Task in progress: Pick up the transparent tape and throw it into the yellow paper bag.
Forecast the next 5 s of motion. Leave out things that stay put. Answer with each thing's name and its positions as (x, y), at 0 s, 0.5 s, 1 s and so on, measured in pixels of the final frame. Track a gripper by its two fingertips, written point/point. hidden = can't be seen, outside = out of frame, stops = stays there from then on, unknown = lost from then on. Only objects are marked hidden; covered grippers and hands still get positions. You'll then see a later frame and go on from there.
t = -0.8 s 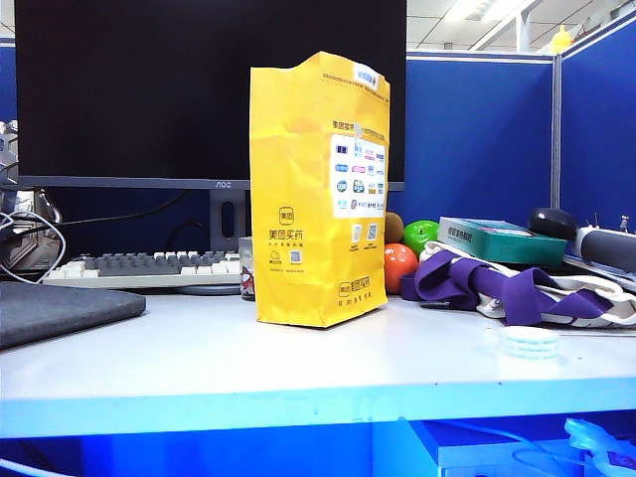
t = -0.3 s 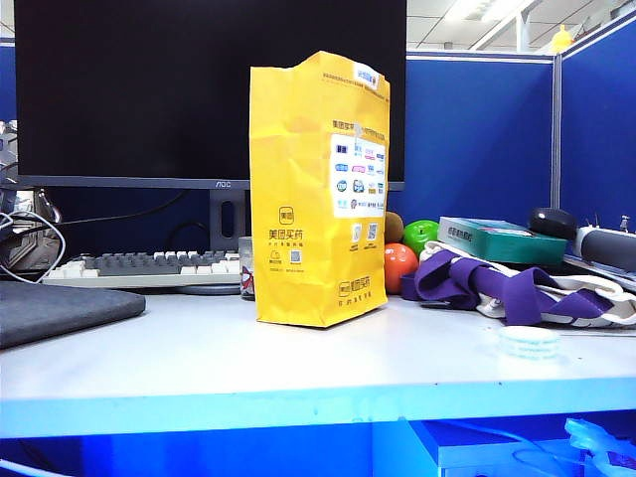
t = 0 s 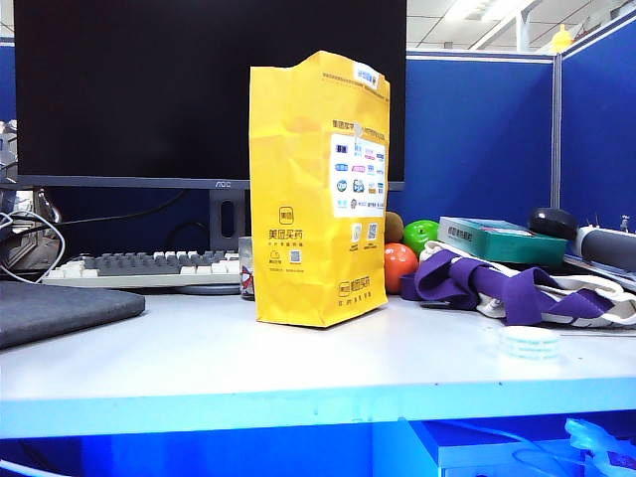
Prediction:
transparent tape roll: (530, 343) (530, 343) (530, 343) (530, 343) (530, 343) (530, 343) (524, 334) (499, 297) (471, 249) (408, 78) (355, 21)
robot's left gripper: outside outside outside (231, 90)/(275, 76) (267, 82)/(313, 59) (290, 78)/(333, 37) (288, 84)/(331, 42) (288, 84)/(331, 41) (264, 86)/(313, 66) outside outside
robot's right gripper: outside outside (634, 138)/outside (521, 181)/(592, 204) (520, 277)/(597, 299) (489, 318)/(563, 333) (496, 331)/(572, 343) (512, 344)/(551, 350) (450, 239)/(482, 252) (394, 59)/(418, 82) outside/(363, 16)

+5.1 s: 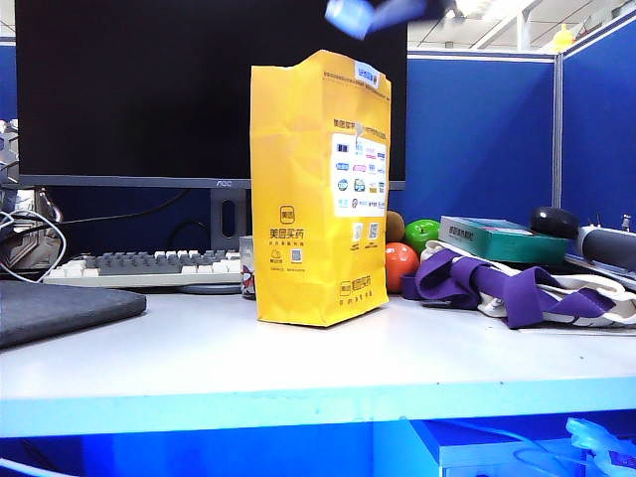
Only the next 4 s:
transparent tape roll: (349, 16) (328, 42) hidden hidden hidden hidden hidden hidden hidden
robot's right gripper: outside/(360, 27) (312, 19)/(347, 58) outside outside outside/(609, 2) (551, 133)/(631, 145) (563, 192)/outside (605, 185)/outside outside

